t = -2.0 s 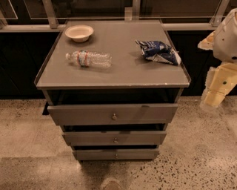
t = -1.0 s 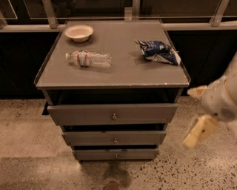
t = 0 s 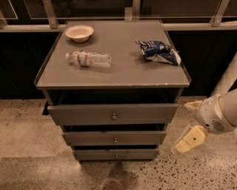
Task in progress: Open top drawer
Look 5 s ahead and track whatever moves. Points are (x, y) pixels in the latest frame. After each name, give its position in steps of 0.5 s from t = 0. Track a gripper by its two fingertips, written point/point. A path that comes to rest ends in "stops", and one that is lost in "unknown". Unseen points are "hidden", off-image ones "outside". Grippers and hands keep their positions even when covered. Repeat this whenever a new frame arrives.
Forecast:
robot gripper: (184, 105)/(176, 151) (174, 110)/(166, 141) (164, 114)/(157, 130) (160, 119)/(159, 123) (158, 118)/(158, 120) (155, 107)/(154, 109) (152, 96)/(152, 98) (150, 99)/(150, 100) (148, 99)/(148, 101) (145, 99)/(145, 101) (143, 99)/(143, 101)

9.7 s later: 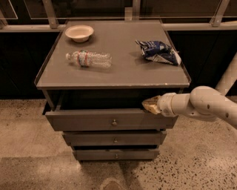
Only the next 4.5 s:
gray drawer with metal knob: (113, 110) (113, 112) (113, 115) (113, 117) (113, 118) (113, 122) (113, 124) stops
robot gripper: (142, 102)/(142, 104) (144, 104)/(143, 106) (146, 107)/(146, 109) (148, 110)/(148, 112) (148, 112)/(147, 114) (150, 117)/(150, 119) (153, 120)/(153, 122) (157, 121)/(157, 123) (160, 115)/(159, 117) (159, 116)/(159, 118)

